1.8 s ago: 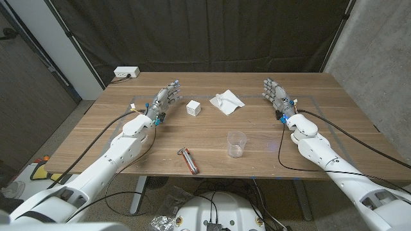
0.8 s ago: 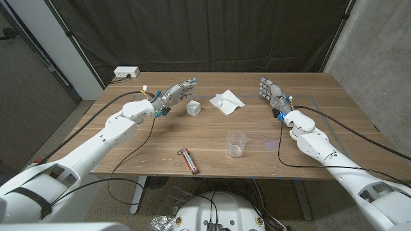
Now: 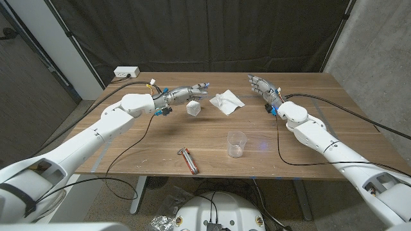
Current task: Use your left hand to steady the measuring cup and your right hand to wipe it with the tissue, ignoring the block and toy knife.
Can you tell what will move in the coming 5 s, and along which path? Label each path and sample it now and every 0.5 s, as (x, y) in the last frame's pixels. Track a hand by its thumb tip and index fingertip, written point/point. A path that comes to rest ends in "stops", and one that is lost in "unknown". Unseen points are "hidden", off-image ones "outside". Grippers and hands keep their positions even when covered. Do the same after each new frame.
left robot hand: (207, 93)/(209, 84) (211, 103)/(216, 91) (215, 115)/(223, 99) (218, 128)/(229, 108) (220, 137)/(234, 115) (222, 144)/(235, 121) (224, 147)/(239, 123) (227, 151)/(242, 126) (230, 155)/(246, 128) (234, 152)/(247, 131) (237, 150)/(248, 135)
right robot hand: (252, 81)/(248, 75) (249, 84)/(243, 77) (246, 86)/(238, 78) (244, 87)/(236, 79) (244, 89)/(234, 80) (244, 92)/(236, 81) (244, 93)/(236, 81) (243, 94)/(236, 82) (243, 96)/(236, 83) stops

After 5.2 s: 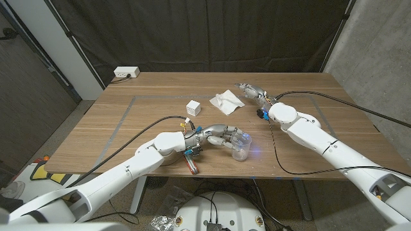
clear plastic measuring cup: (241, 147) (235, 136) (230, 127) (225, 121) (221, 118) (220, 116) (219, 116) (218, 114) (218, 114) (218, 113) (214, 109)
left robot hand: (239, 150)/(248, 136) (234, 139)/(241, 126) (230, 131)/(234, 117) (225, 125)/(229, 110) (222, 122)/(226, 107) (221, 121)/(224, 106) (220, 119)/(224, 105) (219, 118)/(223, 104) (219, 117)/(223, 103) (219, 117)/(223, 102) (215, 113)/(218, 98)
right robot hand: (240, 97)/(235, 85) (234, 94)/(230, 87) (227, 91)/(228, 87) (222, 92)/(228, 86) (218, 95)/(226, 87) (216, 97)/(224, 91) (217, 99)/(223, 94) (218, 100)/(223, 96) (221, 102)/(223, 98) (224, 102)/(226, 97) (227, 99)/(230, 93)

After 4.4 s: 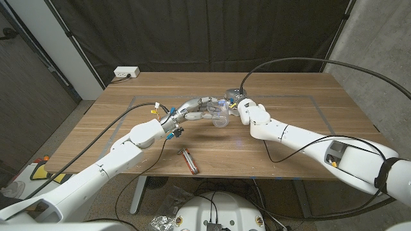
clear plastic measuring cup: (219, 114) (215, 110) (211, 106) (206, 102) (201, 96) (202, 94) (205, 91) (209, 88) (211, 87) stops
white tissue: (229, 106) (231, 103) (233, 100) (235, 98) (237, 97) (235, 92) (234, 89) (232, 89) (229, 90) (226, 90) (225, 87)
left robot hand: (220, 117)/(223, 103) (216, 114)/(219, 99) (213, 110)/(214, 95) (208, 105)/(208, 91) (203, 100)/(202, 86) (204, 97)/(202, 84) (206, 94)/(204, 81) (210, 91)/(209, 78) (212, 89)/(211, 77) stops
right robot hand: (223, 103)/(225, 98) (226, 100)/(229, 94) (229, 97)/(233, 90) (232, 95)/(236, 88) (233, 93)/(238, 88) (232, 88)/(237, 84) (232, 84)/(236, 80) (231, 84)/(235, 80) (228, 86)/(232, 81) (226, 86)/(230, 82) (227, 82)/(230, 78)

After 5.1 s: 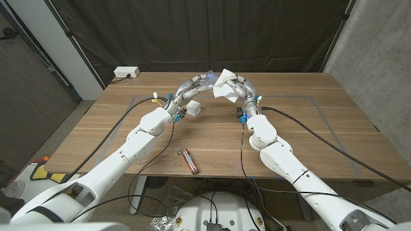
white tissue: (225, 86) (222, 84) (219, 85) (222, 86) (224, 89) (223, 99) (225, 97) (226, 95) (226, 91) (224, 90) (220, 92)
right robot hand: (227, 81)/(231, 76) (223, 80)/(227, 74) (219, 81)/(223, 74) (221, 84)/(224, 76) (223, 89)/(224, 80) (221, 98)/(223, 90) (224, 97)/(225, 88) (226, 94)/(228, 85) (224, 88)/(227, 81) (222, 87)/(224, 80) (219, 90)/(220, 82)

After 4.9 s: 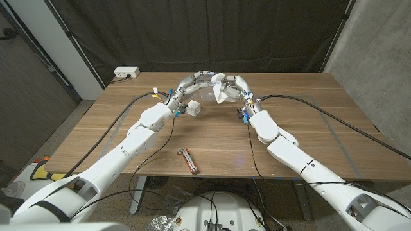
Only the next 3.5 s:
clear plastic measuring cup: (208, 87) (207, 87) (203, 97) (203, 119) (207, 149) (208, 159) (209, 158) (213, 153)
white tissue: (222, 89) (212, 104) (219, 102) (229, 99) (241, 95) (244, 95) (234, 103) (228, 107)
right robot hand: (221, 87)/(222, 80) (209, 101)/(212, 93) (217, 99)/(219, 91) (228, 97)/(228, 89) (239, 94)/(239, 86) (243, 94)/(245, 84) (239, 95)/(246, 84) (239, 93)/(249, 82)

